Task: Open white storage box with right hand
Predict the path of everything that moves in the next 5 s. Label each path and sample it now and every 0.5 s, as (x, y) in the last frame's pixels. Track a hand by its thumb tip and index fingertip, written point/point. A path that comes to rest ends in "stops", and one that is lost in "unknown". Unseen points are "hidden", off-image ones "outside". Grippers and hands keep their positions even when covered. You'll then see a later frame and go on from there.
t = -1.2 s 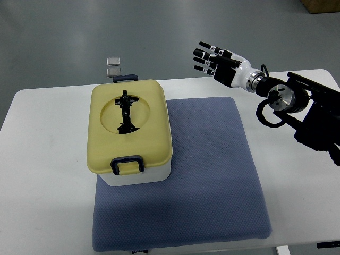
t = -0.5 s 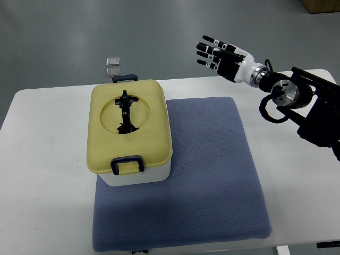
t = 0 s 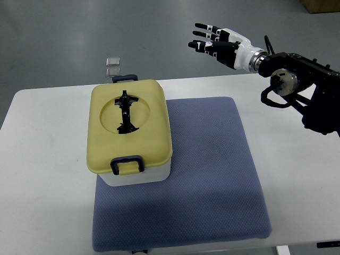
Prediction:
yellow lid with black handle: (129, 126) (129, 126) (129, 126) (129, 126) (129, 126) (129, 126) (129, 126) (128, 125) (125, 122) (158, 108) (202, 91)
white and black robot hand: (189, 45)/(195, 25) (176, 61)/(163, 37) (163, 78)/(130, 49) (149, 96)/(102, 75) (142, 110)/(92, 100) (143, 113)/(98, 106) (138, 112)/(107, 111) (132, 109)/(117, 114) (130, 99)/(117, 103) (166, 83)/(152, 85) (212, 65)/(198, 65)

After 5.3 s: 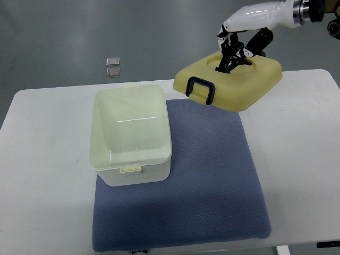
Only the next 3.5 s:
yellow lid with black handle: (228, 80) (228, 106) (222, 120) (216, 132) (213, 137) stops
white and black robot hand: (240, 55)/(226, 53) (239, 84)/(225, 84) (233, 100)/(210, 96) (226, 112)/(191, 103) (220, 115)/(181, 100) (214, 111)/(177, 90) (209, 72)/(196, 56) (205, 40)/(211, 29)

